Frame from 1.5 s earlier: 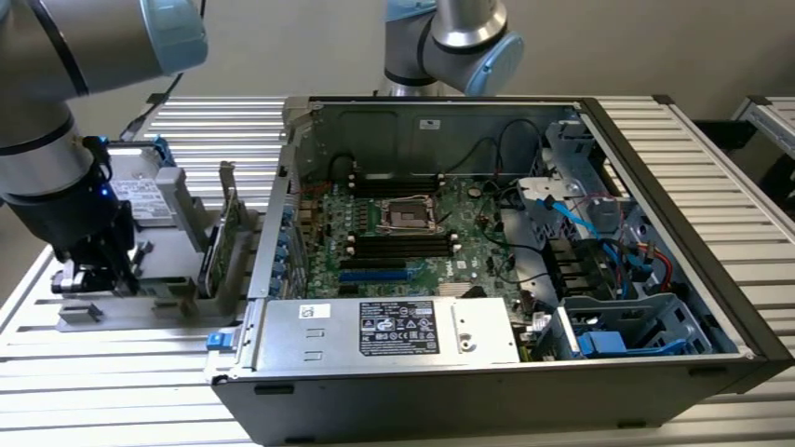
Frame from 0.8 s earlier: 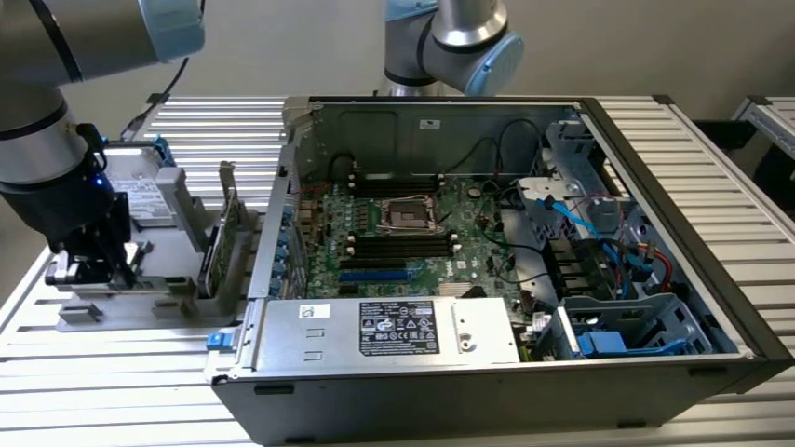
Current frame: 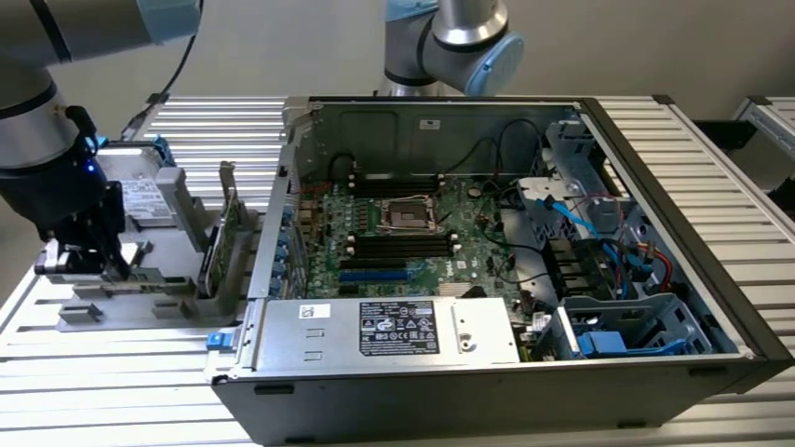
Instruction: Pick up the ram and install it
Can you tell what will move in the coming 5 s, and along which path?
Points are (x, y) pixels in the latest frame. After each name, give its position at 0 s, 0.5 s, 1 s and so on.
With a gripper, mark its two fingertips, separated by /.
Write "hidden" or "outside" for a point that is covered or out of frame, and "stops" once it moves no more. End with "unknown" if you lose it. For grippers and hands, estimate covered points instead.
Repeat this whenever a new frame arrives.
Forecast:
green RAM stick: (106, 278) (97, 268) (89, 258) (81, 247) (73, 233) (66, 220) (63, 210) (67, 205) (72, 200) (80, 196) (93, 193)
gripper: (117, 274)/(116, 276) (112, 267)/(111, 269) (106, 257)/(104, 260) (99, 247)/(97, 249) (92, 235)/(90, 237) (82, 218)/(81, 220) (78, 206)/(76, 209) (83, 201)/(81, 204) (90, 197)/(88, 199) (97, 193)/(96, 196) (109, 190)/(108, 192)

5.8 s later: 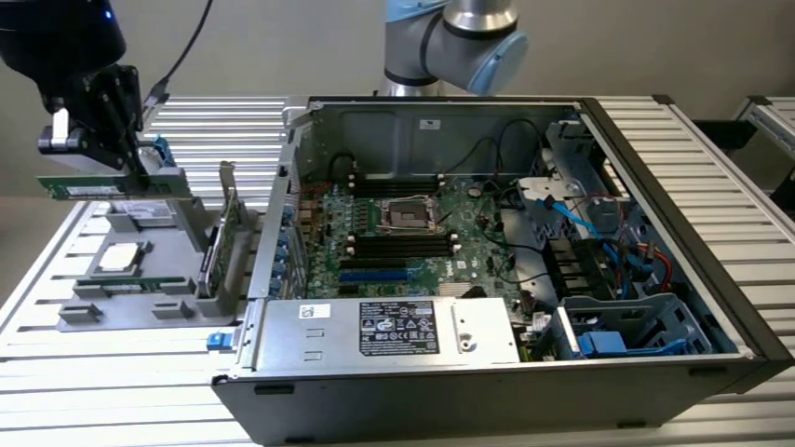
green RAM stick: (114, 187) (131, 184) (149, 182) (169, 180) (190, 178) (213, 176) (236, 175) (260, 173) (283, 172) (307, 170) (331, 168)
gripper: (134, 184)/(133, 186) (150, 180)/(149, 183) (168, 178)/(167, 180) (188, 176)/(187, 179) (208, 175)/(208, 177) (230, 173)/(230, 175) (254, 171)/(254, 173) (278, 169)/(278, 172) (302, 168)/(302, 170) (325, 167)/(325, 169) (348, 165)/(349, 167)

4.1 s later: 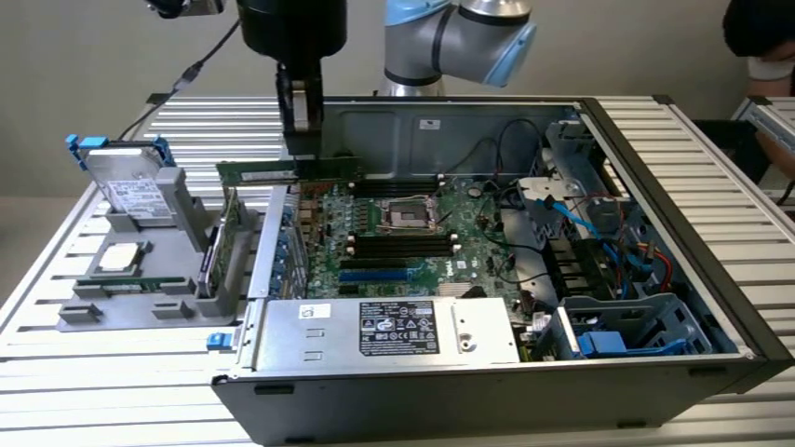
green RAM stick: (288, 171) (312, 169) (336, 167) (359, 165) (380, 163) (389, 159) (396, 157) (405, 159) (410, 164) (410, 169) (410, 174)
gripper: (307, 168)/(307, 170) (330, 166)/(330, 169) (353, 164)/(353, 166) (376, 162)/(377, 164) (397, 160)/(398, 162) (406, 155)/(407, 157) (412, 151)/(413, 153) (420, 154)/(421, 156) (425, 160)/(425, 162) (426, 165)/(426, 167) (423, 170)/(424, 172)

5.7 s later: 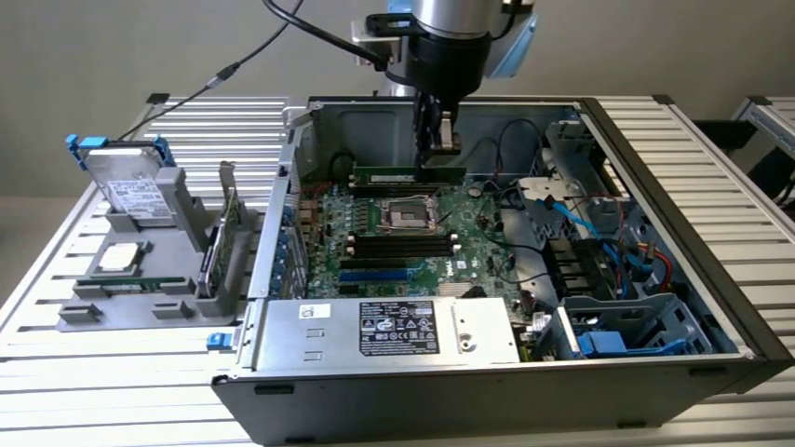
green RAM stick: (410, 176) (409, 176) (409, 176) (409, 176) (408, 178) (407, 181) (406, 187) (406, 193) (406, 198) (405, 202) (405, 208)
gripper: (422, 174)/(423, 176) (421, 174)/(422, 175) (421, 173)/(422, 175) (421, 173)/(422, 175) (421, 174)/(421, 175) (420, 179)/(420, 181) (419, 184)/(419, 186) (418, 190)/(419, 192) (418, 195)/(418, 197) (417, 200)/(417, 202) (417, 205)/(417, 207)

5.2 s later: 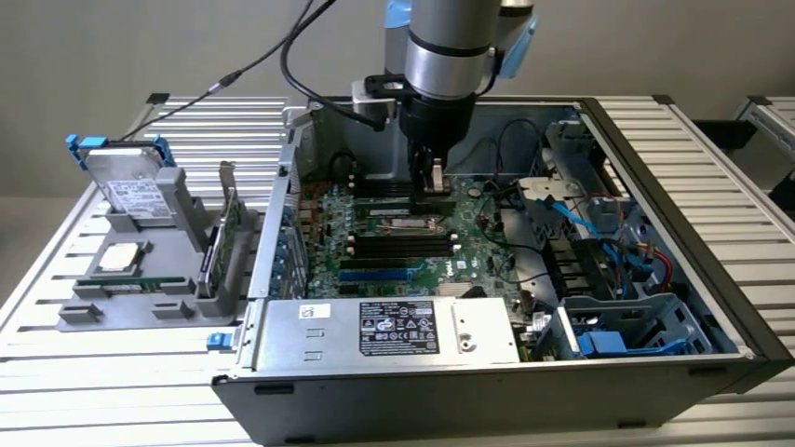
green RAM stick: (405, 210) (405, 214) (405, 219) (405, 223) (404, 228) (404, 231) (403, 233) stops
gripper: (417, 207)/(417, 209) (416, 212)/(417, 214) (416, 217)/(417, 218) (416, 221)/(416, 223) (415, 226)/(415, 228) (414, 230)/(415, 231) (414, 230)/(415, 232) stops

